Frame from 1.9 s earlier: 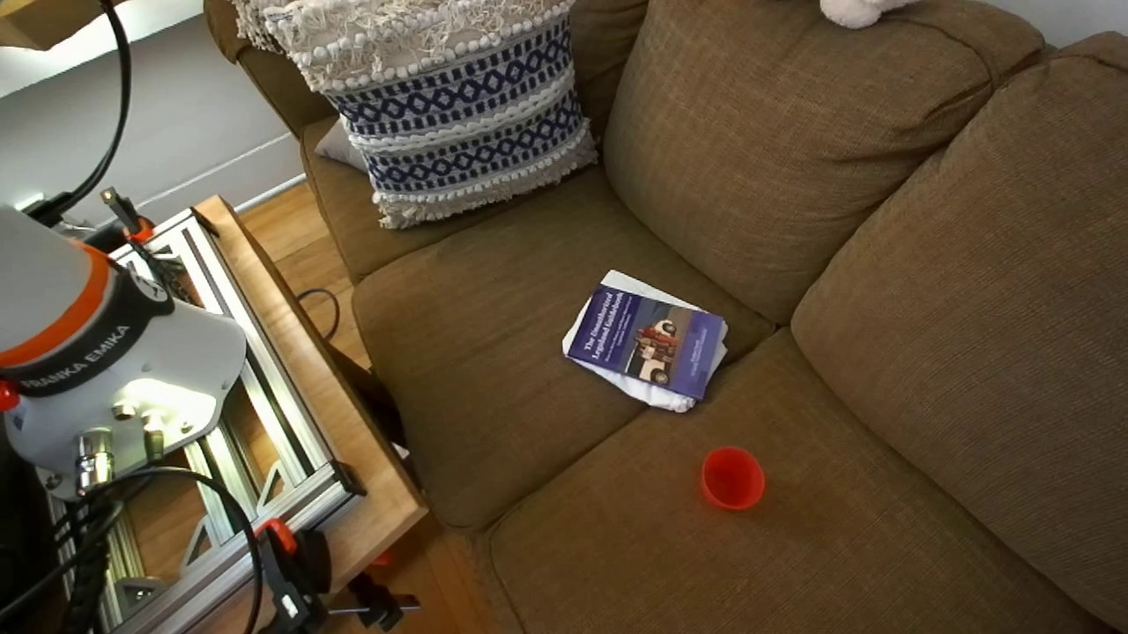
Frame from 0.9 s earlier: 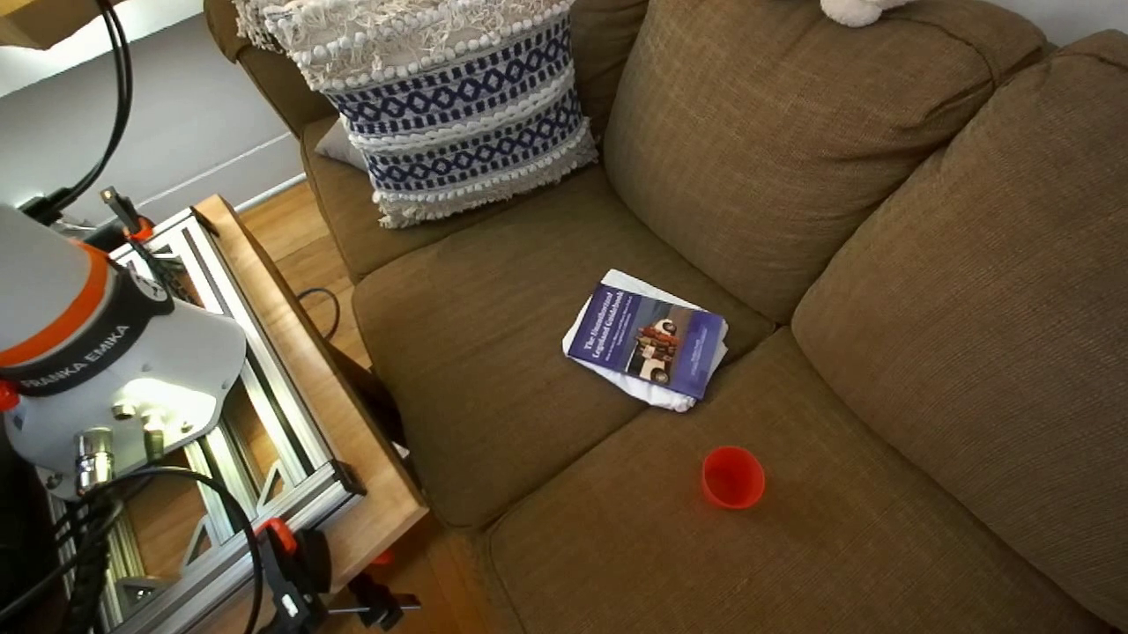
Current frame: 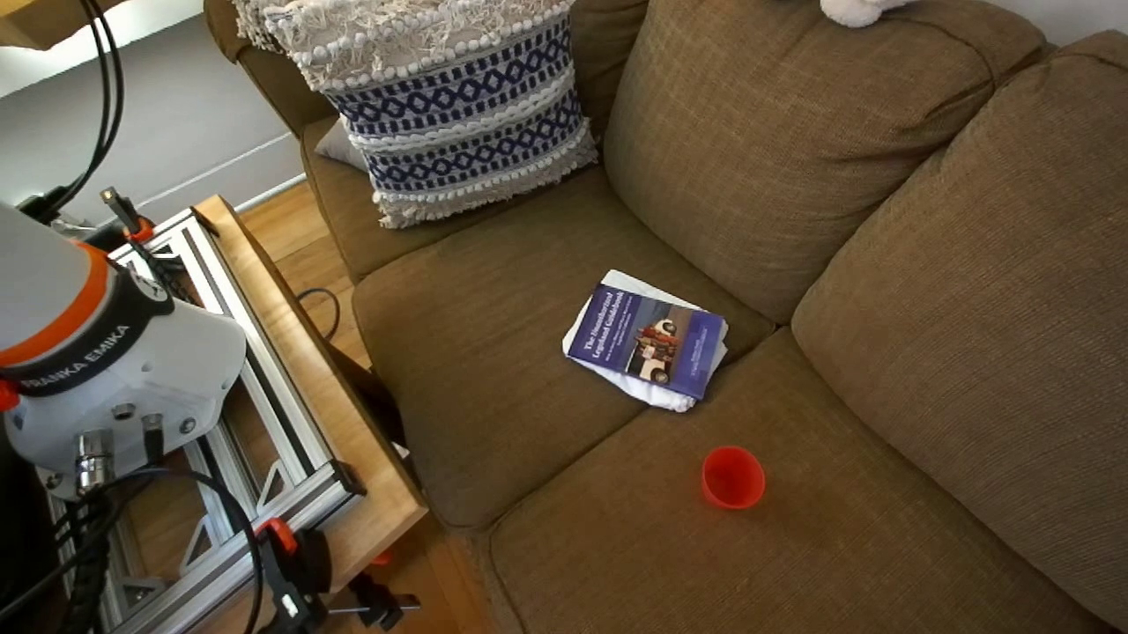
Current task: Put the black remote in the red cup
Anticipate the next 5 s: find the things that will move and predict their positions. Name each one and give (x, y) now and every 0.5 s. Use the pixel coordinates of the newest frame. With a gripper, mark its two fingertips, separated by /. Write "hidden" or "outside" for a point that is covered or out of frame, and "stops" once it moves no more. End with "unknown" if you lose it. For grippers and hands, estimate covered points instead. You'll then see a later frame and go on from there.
black remote: hidden hidden (786, 255) (698, 333) (697, 328) (776, 465) (805, 475) (769, 470) (757, 485) (751, 502) (753, 506)
gripper: outside outside (852, 196)/(906, 179) (627, 363)/(676, 365) (658, 338)/(705, 332) (738, 489)/(780, 465) (787, 492)/(830, 468) (741, 488)/(784, 472) (737, 492)/(775, 480) (730, 514)/(769, 502) (737, 517)/(775, 505)

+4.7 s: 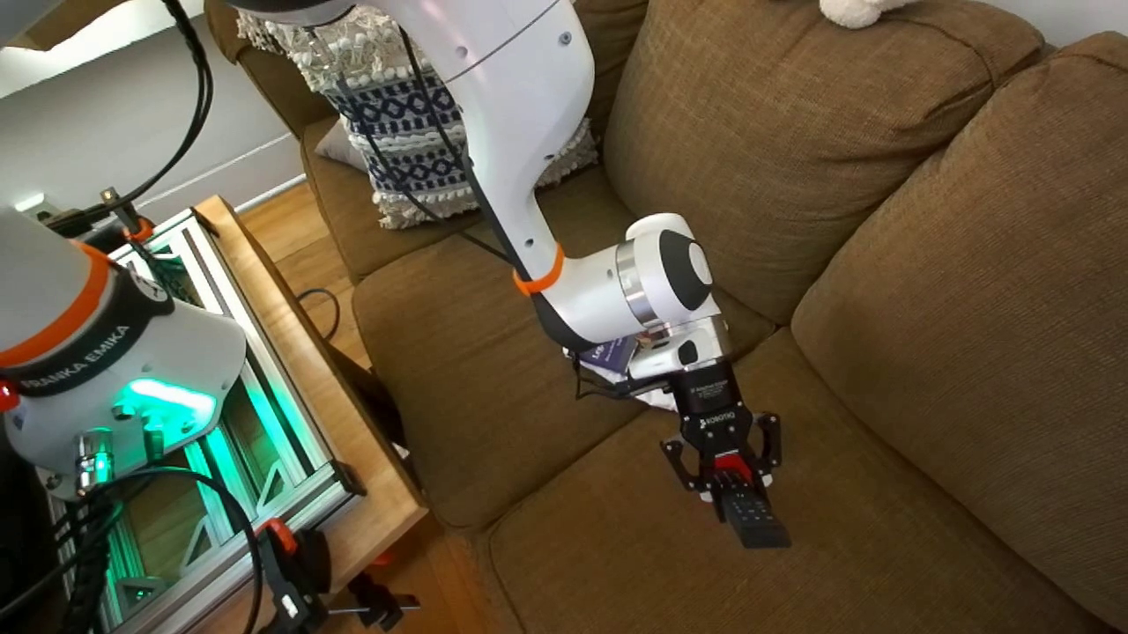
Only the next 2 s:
black remote: (747, 509) (759, 504) (763, 531) (766, 560) (769, 581)
red cup: (733, 479) (733, 479) (737, 496) (742, 515) (745, 528)
gripper: (727, 517)/(765, 506) (741, 514)/(778, 502) (729, 512)/(765, 499) (712, 519)/(776, 494) (772, 499)/(838, 466)

